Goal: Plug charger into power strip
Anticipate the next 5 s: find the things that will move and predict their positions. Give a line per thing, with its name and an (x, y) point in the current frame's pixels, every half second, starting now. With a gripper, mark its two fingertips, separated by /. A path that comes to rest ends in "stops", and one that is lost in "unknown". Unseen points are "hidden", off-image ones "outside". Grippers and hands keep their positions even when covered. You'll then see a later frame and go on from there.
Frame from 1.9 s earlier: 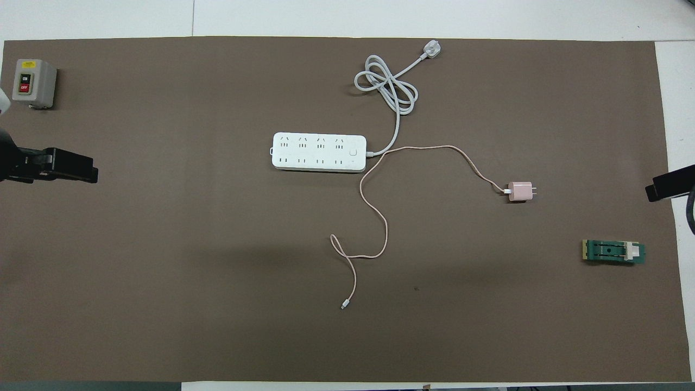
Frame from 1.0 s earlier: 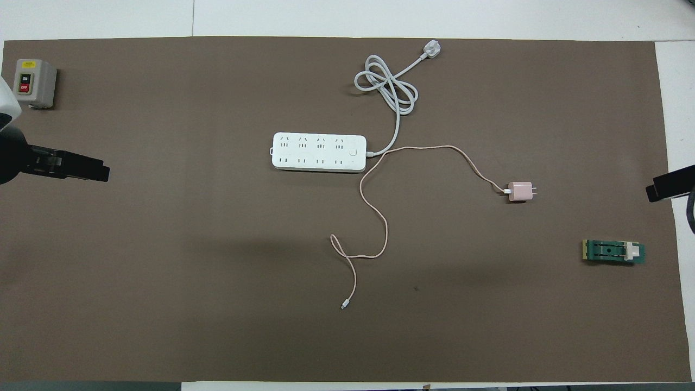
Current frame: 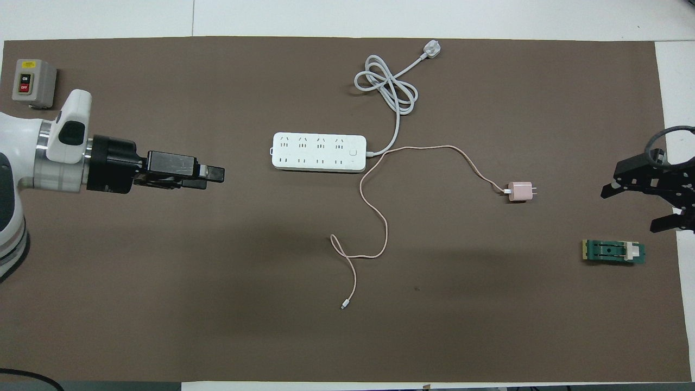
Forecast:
pink charger with cable: (520, 191) (520, 191) (520, 191) (520, 191) (520, 191) (520, 191) (520, 193) (484, 181) (443, 173) (373, 169) (321, 175)
robot's left gripper: (219, 175)/(201, 182) (252, 176)/(251, 185) (276, 187)/(285, 193) (280, 185)/(289, 193) (297, 180)/(303, 190) (305, 180)/(311, 191) (305, 179)/(311, 190) (307, 179)/(313, 190) stops
robot's right gripper: (661, 223)/(611, 194) (583, 214)/(566, 169) (544, 213)/(538, 172) (531, 213)/(527, 175) (529, 214)/(525, 176) (524, 212)/(522, 176) (511, 203)/(509, 183) (489, 192)/(486, 171) (440, 185)/(437, 161) (361, 187)/(359, 160) (320, 187)/(319, 160)

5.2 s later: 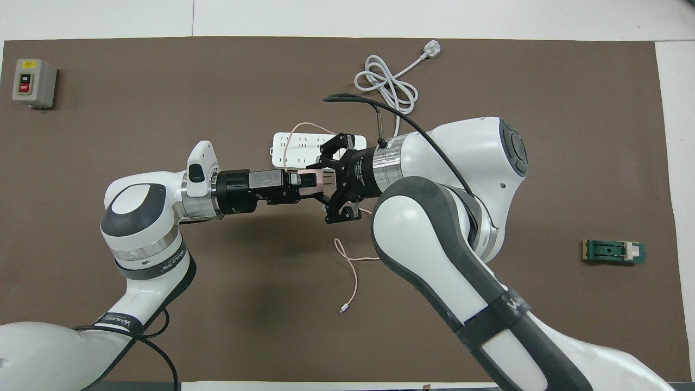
pink charger with cable: (312, 181) (312, 182) (312, 181) (312, 180) (312, 180) (313, 179) (313, 179) (312, 177) (307, 174) (284, 165) (275, 164)
robot's left gripper: (314, 178)/(318, 189) (320, 181)/(324, 192) (314, 176)/(319, 187) (302, 167)/(309, 179) (302, 167)/(309, 179) (312, 171)/(315, 178) (314, 173)/(316, 178) (313, 173)/(315, 177) (304, 166)/(306, 170) (285, 159)/(286, 164) (266, 158)/(265, 165)
robot's right gripper: (313, 195)/(311, 169) (313, 197)/(310, 171) (314, 196)/(312, 170) (314, 196)/(311, 170) (314, 196)/(312, 170) (315, 195)/(313, 169) (315, 195)/(313, 167) (328, 190)/(329, 141) (386, 160)/(388, 108) (465, 171)/(441, 124) (555, 180)/(506, 167)

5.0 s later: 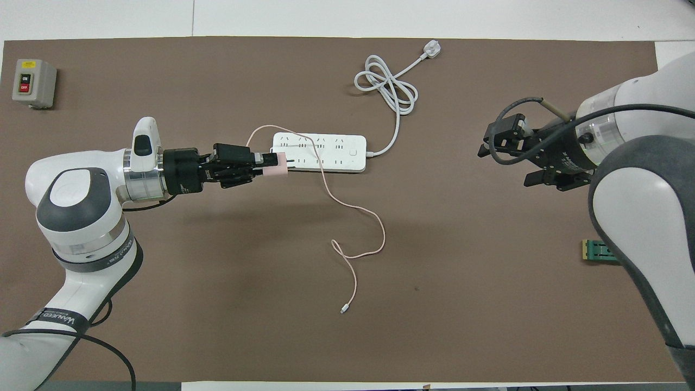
pink charger with cable: (275, 164) (224, 162) (181, 161) (153, 162) (131, 151) (136, 149) (156, 144) (195, 142) (243, 141) (269, 140) (273, 145)
robot's left gripper: (266, 158)/(265, 165) (232, 156)/(229, 166) (179, 153)/(168, 162) (154, 151)/(141, 161) (139, 143)/(126, 154) (143, 141)/(134, 155) (136, 136)/(131, 153) (203, 133)/(202, 149) (252, 136)/(252, 151) (267, 134)/(268, 147) (270, 140)/(271, 153)
robot's right gripper: (556, 180)/(506, 167) (645, 184)/(589, 190) (693, 190)/(629, 199) stops

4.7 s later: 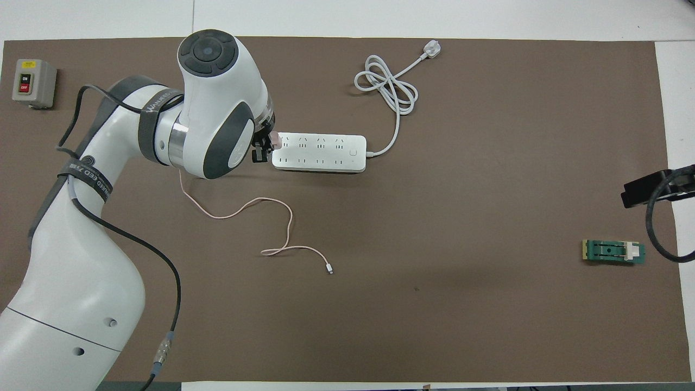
pink charger with cable: (270, 141) (275, 148) (280, 154) stops
robot's left gripper: (269, 136)/(270, 149) (270, 144)/(271, 157) (277, 147)/(277, 160) (277, 148)/(277, 162) (277, 148)/(276, 161) (278, 148)/(278, 161) (279, 149)/(279, 162) (280, 152)/(280, 165) (280, 152)/(280, 165) (280, 153)/(280, 166) (278, 143)/(276, 165)

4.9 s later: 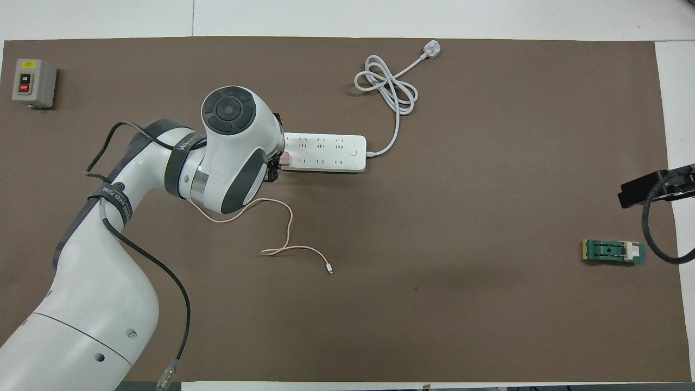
robot's left gripper: (280, 148)/(278, 166) (258, 114)/(253, 155) (221, 113)/(202, 156) (138, 114)/(101, 151) (70, 131)/(22, 159) (86, 126)/(38, 151) (90, 154)/(35, 169) (94, 178)/(37, 189) (97, 180)/(39, 187) (85, 180)/(24, 185) (88, 171)/(27, 176)

